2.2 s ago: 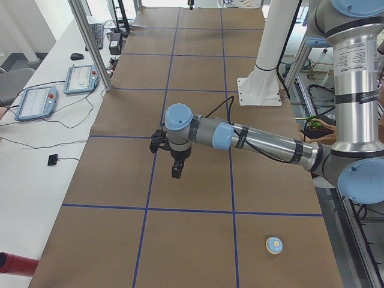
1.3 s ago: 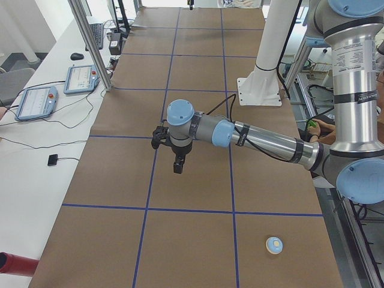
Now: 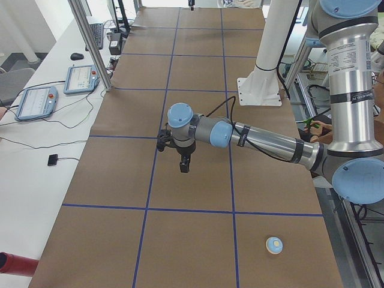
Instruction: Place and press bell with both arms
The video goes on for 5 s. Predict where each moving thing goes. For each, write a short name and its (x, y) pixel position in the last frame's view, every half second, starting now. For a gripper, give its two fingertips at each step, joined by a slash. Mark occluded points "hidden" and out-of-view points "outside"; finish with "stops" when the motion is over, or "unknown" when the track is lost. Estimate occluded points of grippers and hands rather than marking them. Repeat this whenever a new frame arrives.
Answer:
robot's left gripper: (192, 173)/(195, 155) (218, 201)/(220, 182) (240, 231)/(239, 210) (255, 245)/(253, 224) (264, 254)/(262, 232) (270, 257)/(267, 234) (273, 259)/(269, 236) (276, 258)/(271, 236) (273, 257)/(266, 235) (272, 260)/(264, 238) (276, 256)/(268, 234)

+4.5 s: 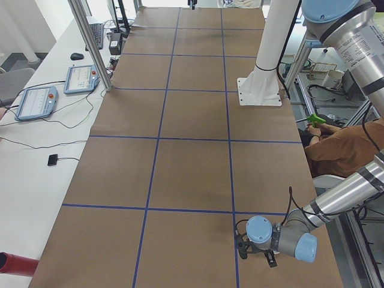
small blue and white bell: (274, 245) hidden hidden hidden hidden hidden hidden hidden (249, 191) hidden (188, 92)
robot's left gripper: (271, 259)/(264, 238) (275, 256)/(268, 234) (275, 254)/(268, 233) (274, 255)/(268, 234) (276, 256)/(269, 235) (277, 256)/(272, 236) (284, 253)/(279, 237) (276, 233)/(271, 218) (249, 195)/(245, 182) (216, 147)/(213, 136) (192, 103)/(190, 95)

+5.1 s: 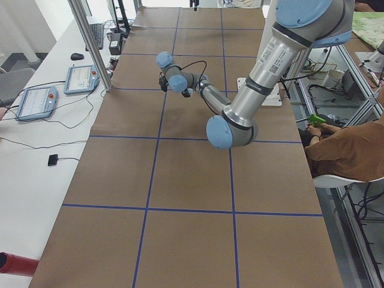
small blue and white bell: (188, 92) (186, 83) (186, 84) (187, 86) (187, 87) (188, 88) (188, 89) (188, 89) (188, 89) hidden hidden
robot's left gripper: (189, 96)/(187, 88) (187, 87)/(185, 81) (188, 90)/(186, 84) (189, 90)/(188, 85) (189, 91)/(188, 86) (189, 92)/(188, 86) (188, 92)/(187, 84) (185, 81)/(183, 72) (182, 86)/(180, 75) (181, 108)/(181, 95) (183, 121)/(183, 108)
robot's right gripper: (196, 12)/(192, 8) (196, 12)/(192, 8) (196, 12)/(192, 9) (196, 12)/(192, 9) (196, 12)/(192, 9) (196, 13)/(192, 9) (196, 13)/(192, 9) (190, 18)/(189, 14) (185, 38)/(186, 34) (192, 69)/(193, 64) (192, 82)/(192, 82)

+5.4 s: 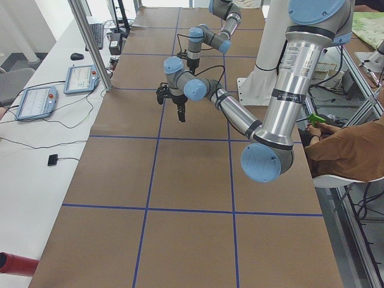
robot's left gripper: (183, 122)/(184, 109) (184, 122)/(184, 109) (184, 122)/(184, 109) (183, 122)/(184, 109) (180, 133)/(183, 119) (176, 162)/(183, 146) (178, 185)/(187, 167) (181, 193)/(188, 174) (182, 194)/(187, 173) (183, 200)/(188, 179) (182, 205)/(187, 184)
robot's right gripper: (191, 84)/(191, 84) (190, 85)/(190, 85) (189, 87)/(189, 87) (184, 72)/(184, 72) (183, 43)/(183, 43) (189, 17)/(189, 17) (196, 6)/(196, 6) (198, 6)/(197, 3) stops

